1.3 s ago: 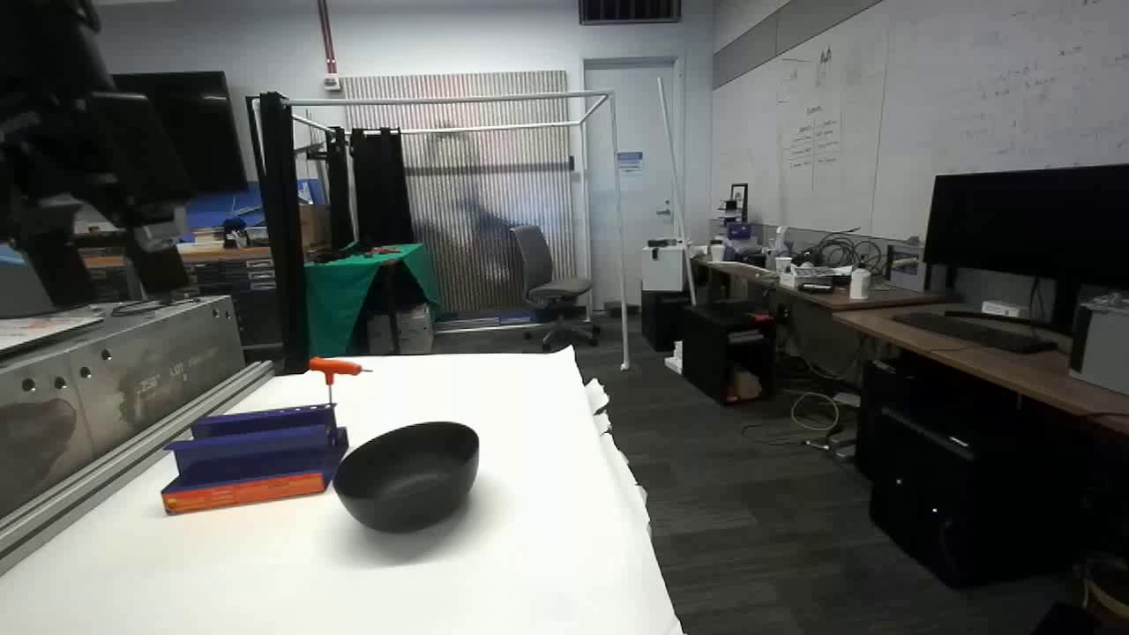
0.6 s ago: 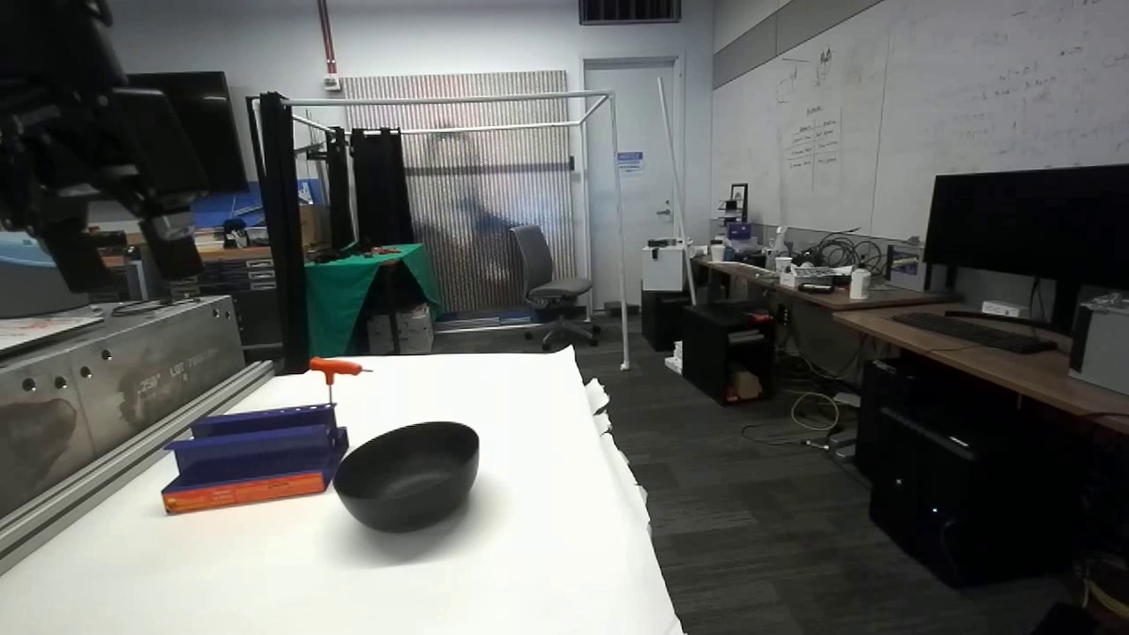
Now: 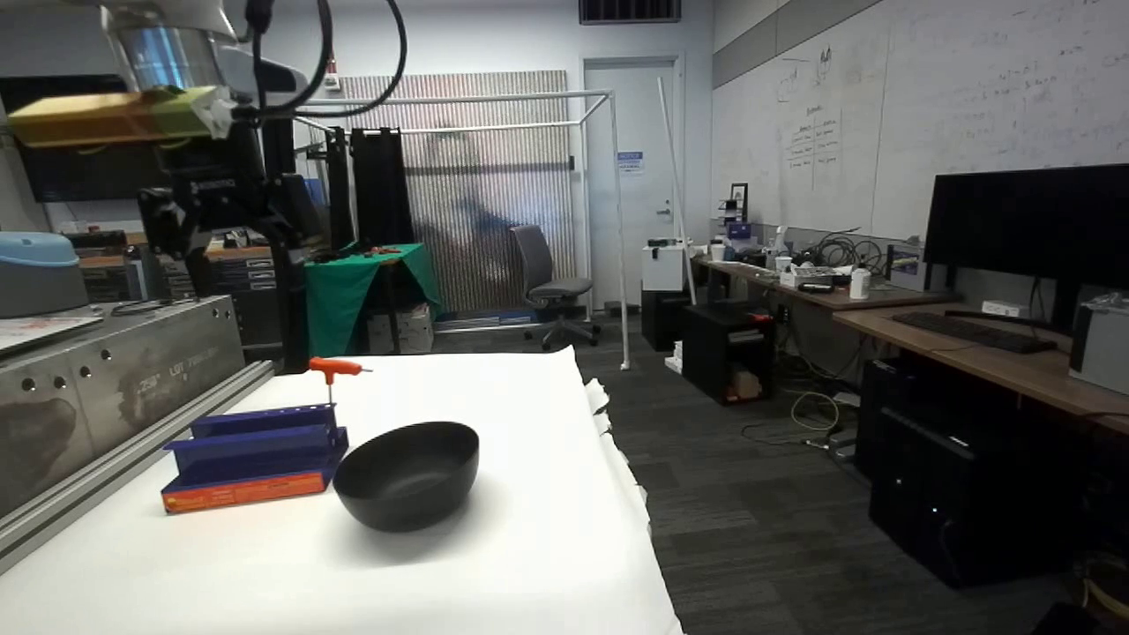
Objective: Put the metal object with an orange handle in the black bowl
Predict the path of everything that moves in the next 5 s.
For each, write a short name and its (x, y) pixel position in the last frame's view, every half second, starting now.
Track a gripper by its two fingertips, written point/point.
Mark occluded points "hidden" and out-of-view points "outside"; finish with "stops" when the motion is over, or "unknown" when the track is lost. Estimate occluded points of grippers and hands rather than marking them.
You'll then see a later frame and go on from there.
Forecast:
orange T-handle hex key: (335, 392) (335, 392) (335, 392) (335, 392) (335, 392) (335, 392) (335, 392) (335, 392) (334, 393) (329, 382) (314, 327)
gripper: (294, 289)/(211, 296) (324, 311)/(247, 319) (317, 339)/(243, 347) (331, 358)/(259, 367) (349, 350)/(279, 361) (348, 350)/(280, 356) (351, 352)/(282, 358) (361, 349)/(297, 360) (346, 384)/(315, 390) (337, 379)/(325, 381) (311, 309)/(298, 312)

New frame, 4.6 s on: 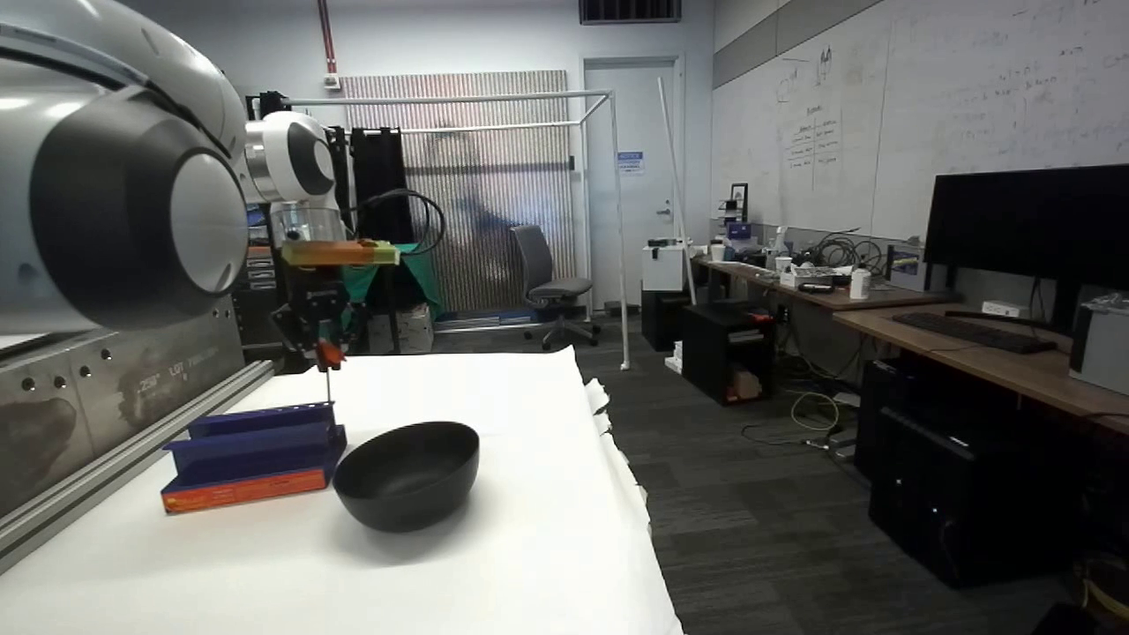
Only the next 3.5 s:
orange T-handle hex key: (328, 379) (311, 314) (321, 324) (344, 370) (367, 416) (378, 434) (410, 439) (418, 437)
gripper: (335, 371)/(323, 373) (308, 293)/(295, 296) (334, 313)/(320, 318) (349, 366)/(334, 368) (371, 403)/(357, 404) (384, 427)/(362, 428) (402, 428)/(339, 427) (401, 397)/(334, 392)

